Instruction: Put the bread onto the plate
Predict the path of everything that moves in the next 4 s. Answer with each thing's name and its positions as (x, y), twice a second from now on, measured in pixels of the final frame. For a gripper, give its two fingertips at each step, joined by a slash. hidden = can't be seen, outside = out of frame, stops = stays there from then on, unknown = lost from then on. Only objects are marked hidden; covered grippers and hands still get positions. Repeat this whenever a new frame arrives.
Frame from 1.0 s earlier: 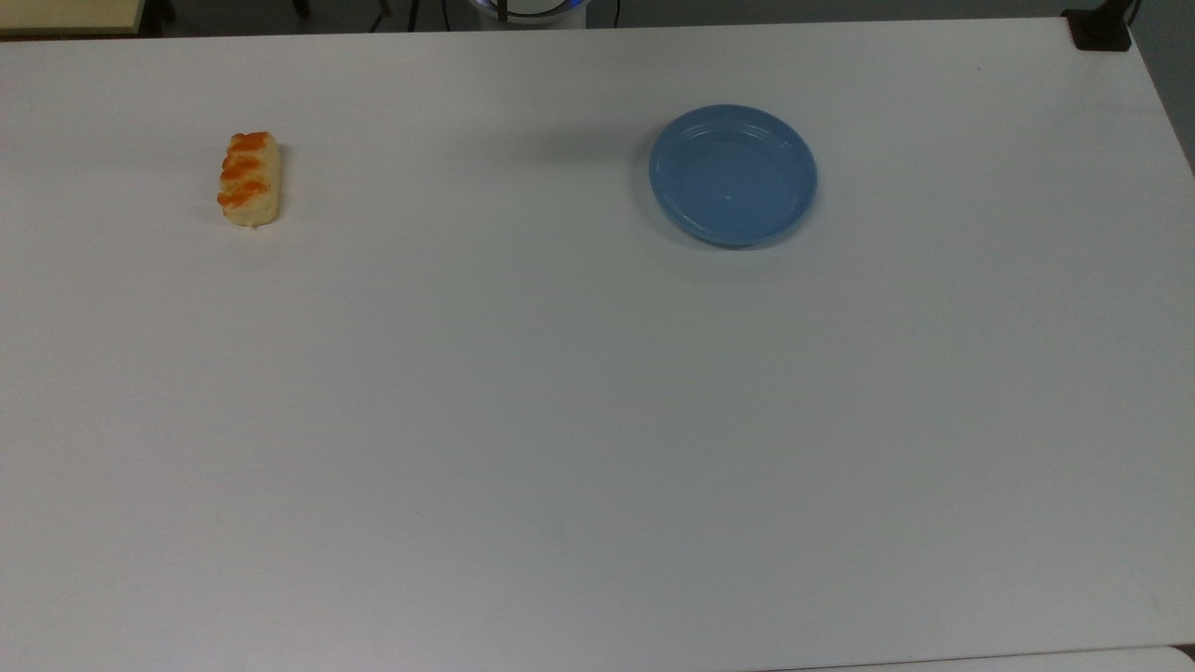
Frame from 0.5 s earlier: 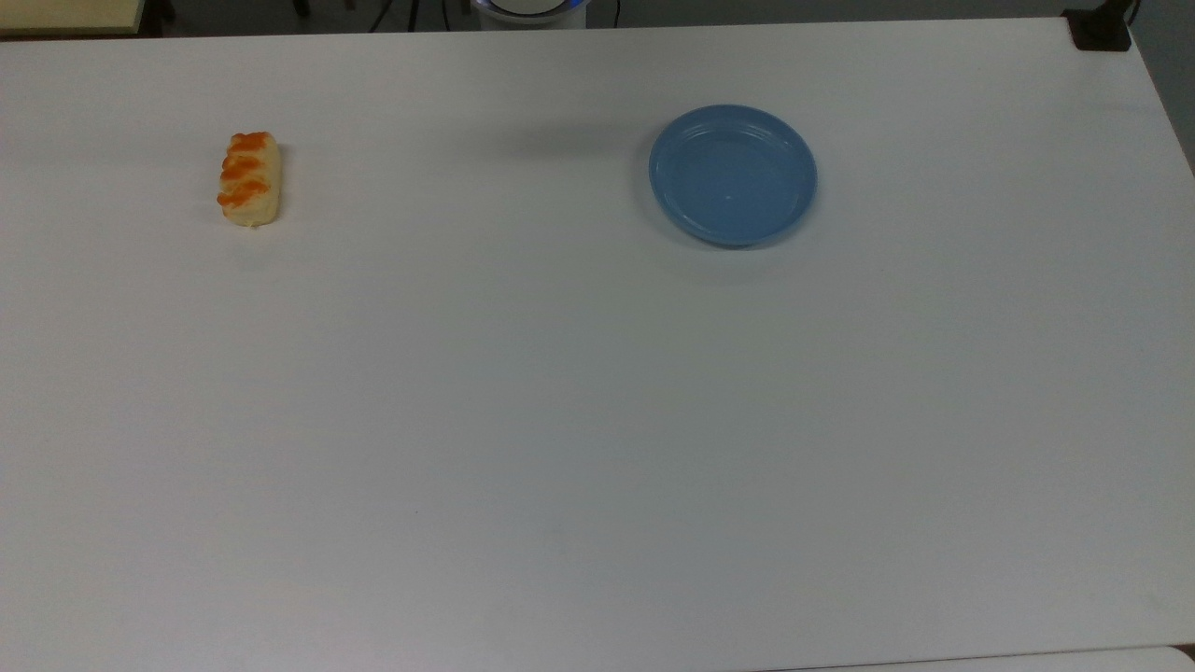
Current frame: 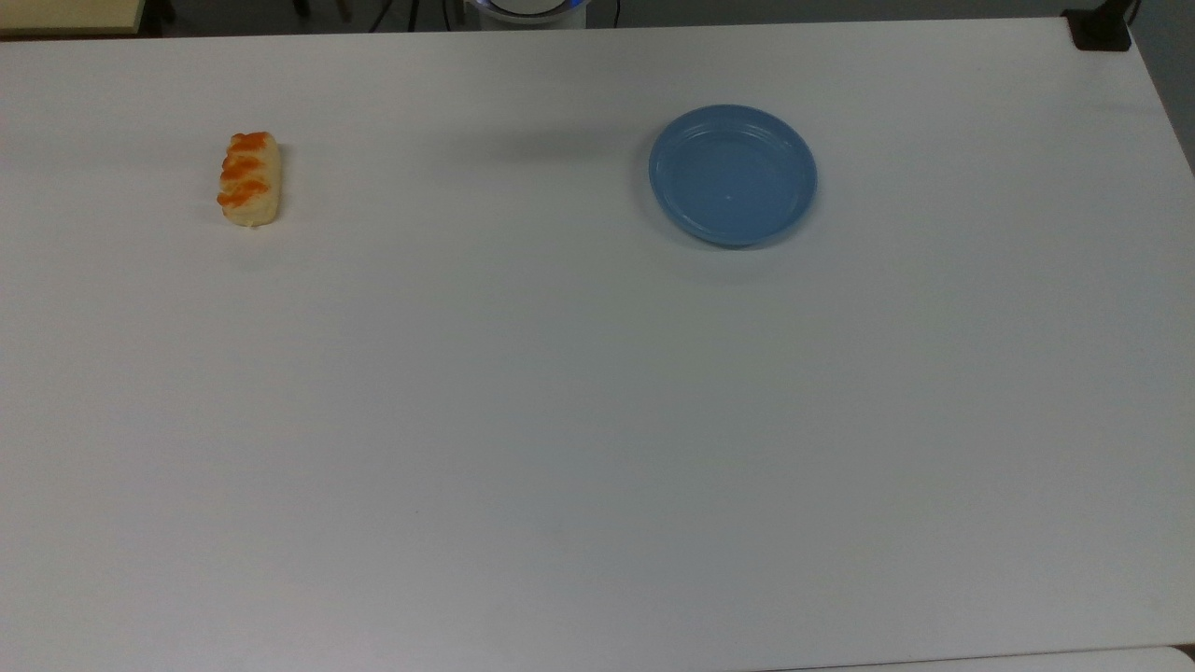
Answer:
golden bread loaf: (250, 179) (250, 179) (250, 179) (250, 179) (286, 165) (465, 110) (657, 107) (695, 156) (696, 175)
gripper: (353, 18)/(460, 24) (226, 85)/(320, 88) (217, 149)/(302, 155) (218, 192)/(296, 199) (282, 184)/(305, 185) (471, 135)/(487, 134) (688, 138)/(707, 137) (704, 199)/(749, 198) (685, 177)/(768, 176)

